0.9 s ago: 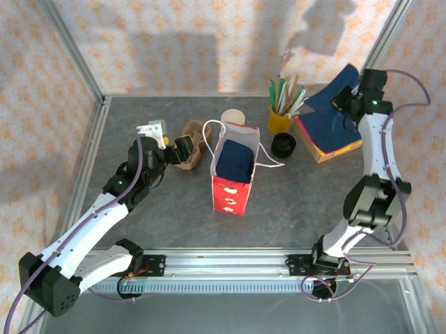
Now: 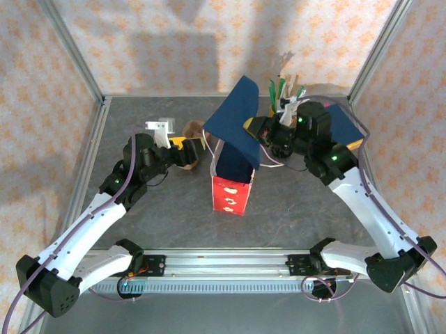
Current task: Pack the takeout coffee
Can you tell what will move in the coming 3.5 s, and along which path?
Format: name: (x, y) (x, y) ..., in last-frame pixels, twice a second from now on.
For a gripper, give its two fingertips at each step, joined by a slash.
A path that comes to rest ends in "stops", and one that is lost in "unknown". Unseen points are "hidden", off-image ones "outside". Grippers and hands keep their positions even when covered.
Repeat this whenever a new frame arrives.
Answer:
dark blue napkin: (236, 121) (228, 138) (231, 149) (235, 160) (236, 158) stops
robot's left gripper: (185, 138)/(202, 139) (186, 140)/(203, 141) (186, 141)/(203, 142) (186, 141)/(203, 142) (181, 139)/(200, 139) (175, 137)/(195, 136) (136, 126)/(161, 118) (107, 159)/(132, 145)
robot's right gripper: (245, 125)/(245, 125) (235, 143)/(235, 143) (238, 157)/(238, 157) (237, 164)/(237, 164) (227, 152)/(237, 154) (226, 141)/(236, 143) (280, 94)/(297, 102) (315, 152)/(338, 165)

